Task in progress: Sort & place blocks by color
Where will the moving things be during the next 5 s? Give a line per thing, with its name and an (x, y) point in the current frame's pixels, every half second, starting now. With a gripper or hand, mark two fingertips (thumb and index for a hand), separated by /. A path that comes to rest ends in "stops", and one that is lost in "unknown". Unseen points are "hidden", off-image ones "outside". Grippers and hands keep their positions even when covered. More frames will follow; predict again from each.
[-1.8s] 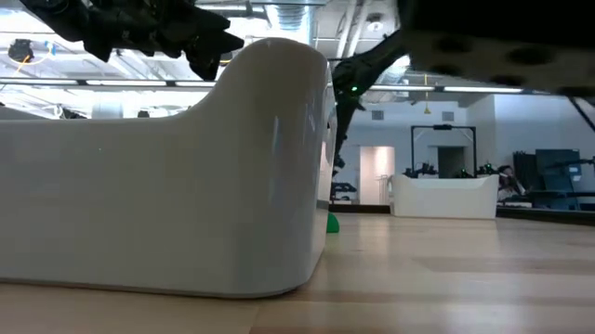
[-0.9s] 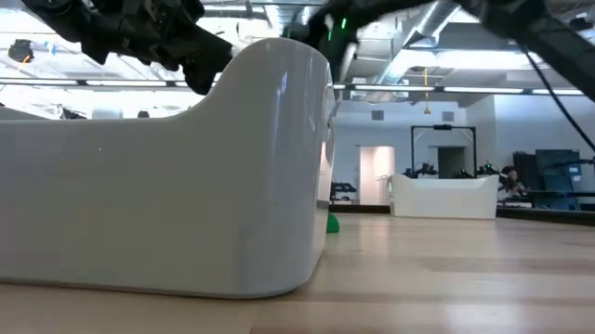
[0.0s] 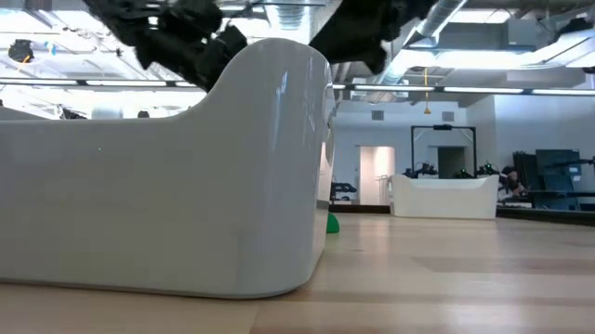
hand on the left: outside outside outside outside outside outside (0, 65)/(19, 144) outside outside (84, 19)/(160, 109) (65, 23)/(132, 121)
robot's left gripper: (270, 111)/(269, 104) (303, 134)/(304, 131) (301, 160)/(301, 159) (290, 167)/(288, 166) (304, 152)/(304, 151) (297, 187)/(297, 187) (306, 191)/(305, 193) (311, 194)/(310, 193) (302, 208)/(299, 207) (316, 183)/(316, 184) (313, 190)/(312, 189)
robot's right gripper: (310, 46)/(313, 60) (321, 18)/(324, 36) (322, 21)/(326, 37) (338, 6)/(339, 22) outside outside outside outside outside outside outside

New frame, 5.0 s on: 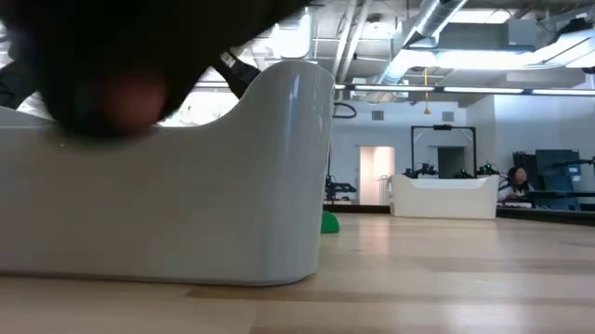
white plastic bin: (156, 189) (156, 189) (156, 189) (156, 189) (156, 189) (149, 189) (145, 190) (150, 187) (164, 188) stops
robot's left gripper: (313, 190)/(312, 189) (301, 82)/(291, 71) (255, 24)/(247, 14) (258, 40)/(250, 31) (258, 41)/(249, 32) (256, 41)/(247, 32) (256, 42)/(247, 32) (255, 46)/(245, 37) (254, 47)/(245, 37) (253, 49)/(244, 39) (250, 84)/(239, 74)
robot's right gripper: outside (361, 75)/(368, 80) (328, 153)/(334, 158) (304, 190)/(314, 193) (299, 195)/(308, 199) (296, 193)/(305, 199) (293, 190)/(298, 194) (302, 194)/(302, 194) (320, 198)/(320, 198) (324, 186)/(324, 186) (323, 186)/(323, 186)

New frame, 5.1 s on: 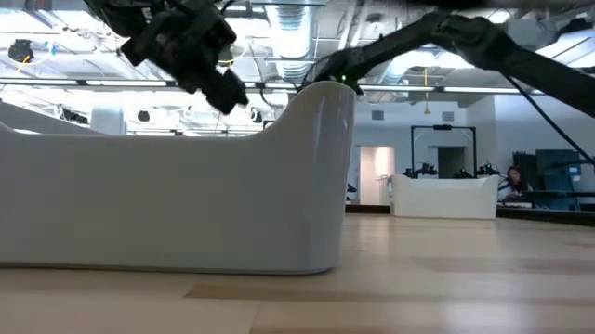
white plastic bin: (168, 190) (166, 182) (163, 174) (124, 133) (98, 182) stops
robot's left gripper: (245, 102)/(233, 92) (210, 109)/(194, 102) (132, 134)/(130, 134) (87, 176)/(87, 176) (125, 98)/(125, 98) (170, 4)/(170, 4) (172, 8)/(172, 8) (169, 8)/(169, 8) (167, 6)/(167, 6) (160, 9)/(160, 9) (159, 12)/(159, 12)
robot's right gripper: (314, 175)/(314, 175) (297, 142)/(297, 142) (333, 97)/(333, 97) (326, 115)/(326, 116) (318, 159)/(318, 159) (315, 191)/(315, 191) (306, 205)/(306, 205) (308, 204)/(308, 204) (304, 173)/(304, 173) (297, 160)/(298, 167) (291, 172)/(292, 178)

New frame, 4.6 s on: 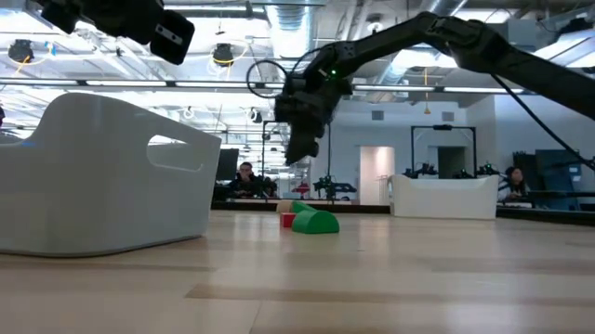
hand on the right: outside outside outside outside outside (582, 15)/(433, 118) (555, 6)/(448, 93) (539, 0)/(457, 79) outside outside outside
robot's left gripper: (159, 11)/(159, 11) (159, 16)/(159, 16) (170, 3)/(170, 3) (177, 8)/(177, 8) (175, 14)/(175, 14) (174, 17)/(174, 17) (177, 20)/(177, 20) (209, 45)/(209, 45) (257, 111)/(257, 111) (295, 178)/(290, 178) (308, 199)/(303, 201)
robot's right gripper: (287, 155)/(288, 163) (296, 168)/(297, 174) (314, 197)/(316, 200) (301, 177)/(300, 176) (297, 194)/(297, 193) (296, 192)/(296, 192) (302, 195)/(302, 195) (317, 177)/(317, 177) (323, 126)/(323, 126) (341, 80)/(341, 80) (343, 74)/(342, 74)

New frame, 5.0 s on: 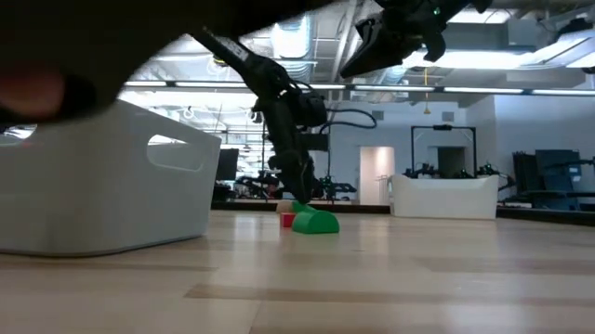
green triangular block: (305, 210) (305, 210) (306, 210) (306, 210) (304, 201) (290, 159) (272, 117) hidden hidden hidden hidden
hand on the left: (0, 28)/(39, 102) (25, 35)/(75, 123) (50, 42)/(111, 143) (45, 46)/(113, 155) (14, 46)/(84, 153) outside outside outside outside outside outside
robot's left gripper: (308, 199)/(303, 201) (296, 205)/(289, 209) (302, 207)/(294, 211) (307, 206)/(296, 212) (300, 205)/(296, 207) (287, 170)/(284, 169) (235, 118)/(235, 117) (160, 163)/(164, 164) (155, 175)/(165, 178) (191, 93)/(195, 85) (173, 65)/(175, 53)
robot's right gripper: (343, 74)/(342, 74) (343, 73)/(343, 73) (345, 76)/(345, 76) (346, 76)/(345, 76) (346, 76)/(345, 76) (347, 78)/(346, 78) (347, 72)/(347, 72) (340, 60)/(340, 60) (335, 51)/(335, 51) (327, 33)/(327, 33) (321, 18)/(321, 19)

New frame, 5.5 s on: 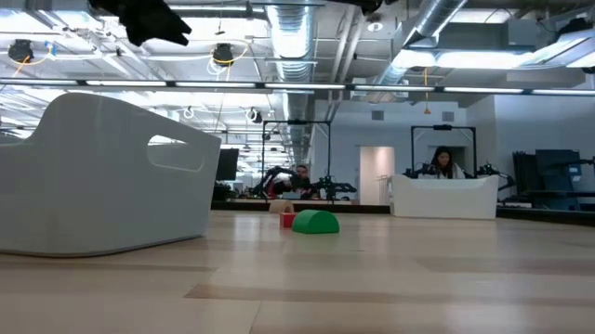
robot's left gripper: (189, 44)/(191, 35) (178, 14)/outside (184, 21)/(176, 10) (180, 33)/(171, 22) (178, 31)/(169, 20) (178, 32)/(169, 20) (178, 32)/(169, 20) (188, 46)/(181, 36) (203, 42)/(198, 33) (199, 28)/(194, 16) (178, 21)/(167, 6)
robot's right gripper: outside (298, 6)/(298, 7) (276, 7)/(276, 8) (265, 29)/(265, 30) (266, 32)/(266, 33) (266, 32)/(266, 33) (266, 32)/(266, 33) (266, 32)/(266, 33) (266, 32)/(266, 33) (268, 38)/(268, 39) (268, 39)/(268, 40)

